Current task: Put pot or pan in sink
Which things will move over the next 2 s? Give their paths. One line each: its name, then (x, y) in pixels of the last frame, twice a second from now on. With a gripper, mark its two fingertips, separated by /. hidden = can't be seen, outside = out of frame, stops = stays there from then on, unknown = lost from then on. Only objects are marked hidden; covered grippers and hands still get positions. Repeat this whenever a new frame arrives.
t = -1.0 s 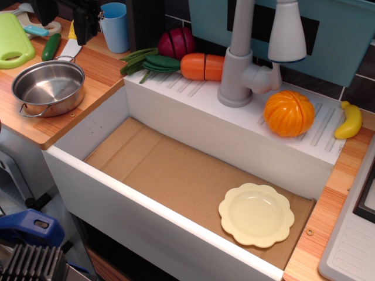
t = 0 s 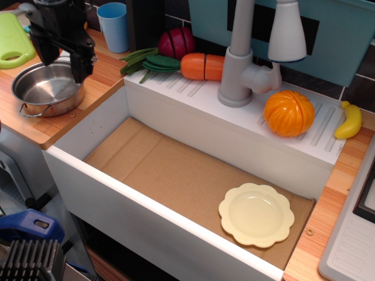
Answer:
small steel pot: (49, 88) (47, 87) (40, 85) (57, 83) (93, 102)
black robot gripper: (47, 64)/(79, 81) (52, 84)/(81, 100) (60, 93)/(74, 103) (80, 95)/(87, 101) (123, 112)/(128, 116)

